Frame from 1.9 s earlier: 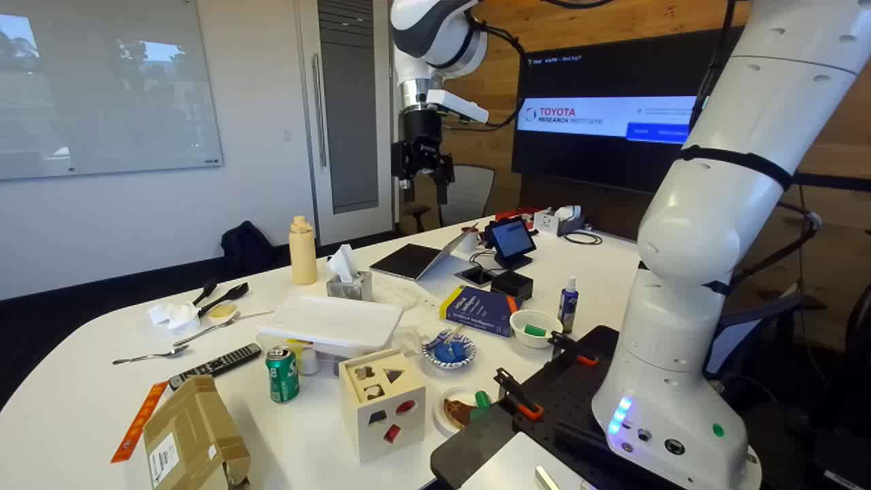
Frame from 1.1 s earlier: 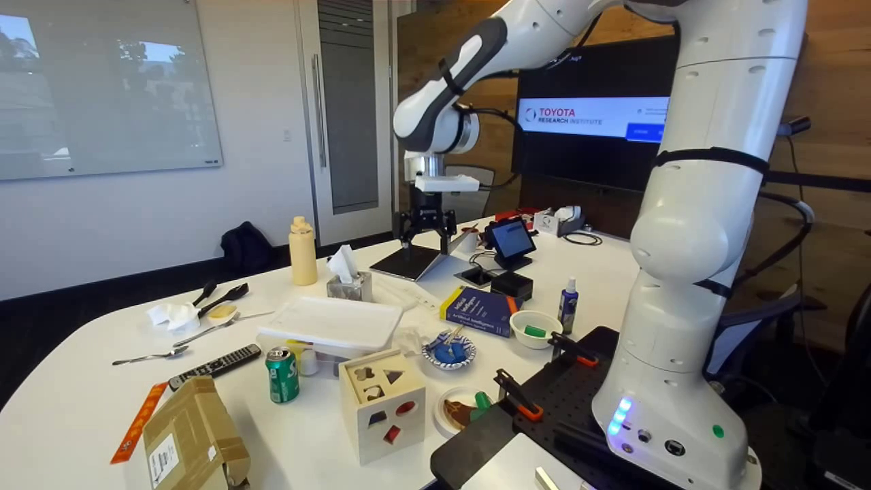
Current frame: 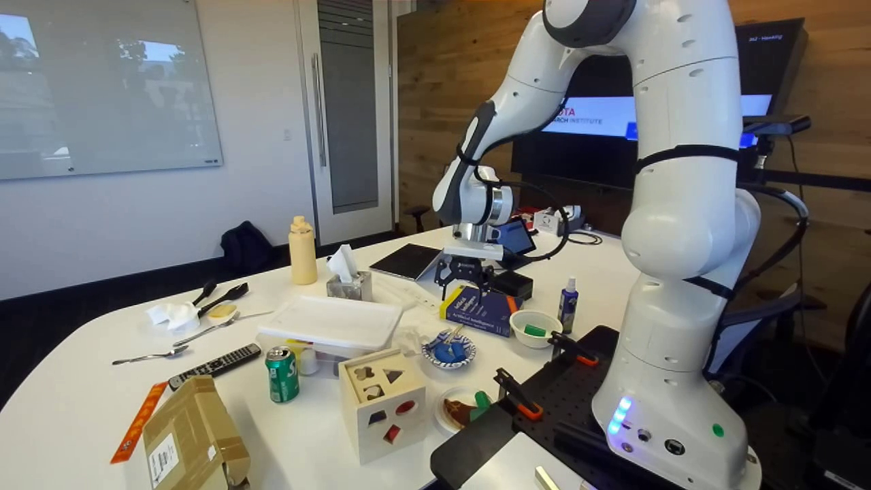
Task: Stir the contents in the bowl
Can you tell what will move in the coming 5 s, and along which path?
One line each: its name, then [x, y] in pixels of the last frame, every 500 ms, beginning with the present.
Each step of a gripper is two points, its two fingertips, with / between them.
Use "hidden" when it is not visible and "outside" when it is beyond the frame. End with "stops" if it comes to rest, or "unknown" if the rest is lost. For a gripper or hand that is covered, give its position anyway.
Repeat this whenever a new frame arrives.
wooden stirring stick: [450, 336] [450, 336] [450, 336] [450, 336] [450, 336] [450, 339] [447, 333] [437, 309] [445, 323] [448, 332] [450, 342]
gripper: [478, 304]/[445, 300] [476, 331]/[444, 325] [477, 341]/[446, 334] [471, 345]/[441, 337] [460, 347]/[446, 343] [453, 346]/[451, 345] [449, 337]/[447, 336] [440, 308]/[438, 307] [455, 316]/[453, 315] [455, 343]/[452, 341] [455, 344]/[453, 343]

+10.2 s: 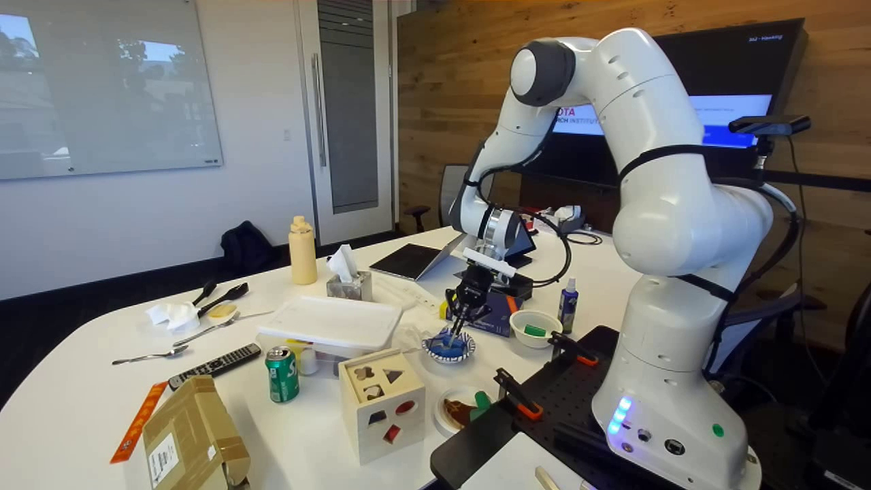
wooden stirring stick: [453, 335] [446, 334] [449, 336] [455, 334] [452, 332] [449, 335] [454, 338] [458, 332] [443, 314] [443, 308] [454, 319]
gripper: [457, 335]/[455, 334] [449, 336]/[447, 335] [452, 338]/[450, 337] [461, 333]/[459, 332] [454, 335]/[452, 334] [451, 336]/[449, 335] [460, 335]/[458, 334] [462, 334]/[460, 333] [449, 321]/[446, 320] [447, 303]/[444, 302] [465, 322]/[462, 321]

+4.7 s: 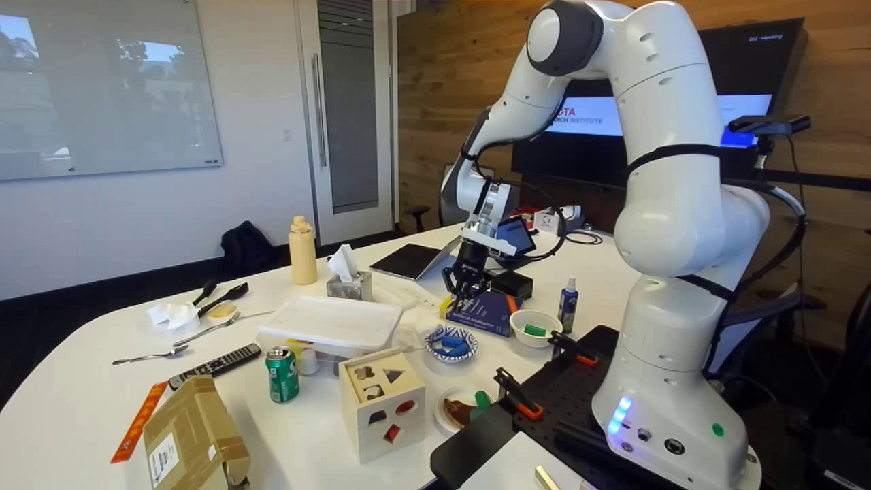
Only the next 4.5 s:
wooden stirring stick: [449, 314] [458, 323] [459, 328] [460, 332] [460, 335] [465, 338] [469, 338] stops
gripper: [457, 312]/[454, 312] [466, 324]/[464, 324] [463, 328]/[461, 327] [464, 330]/[462, 330] [462, 335]/[460, 335] [471, 345]/[455, 342] [476, 341]/[449, 337] [465, 324]/[437, 318] [460, 296]/[430, 290] [456, 284]/[426, 282]

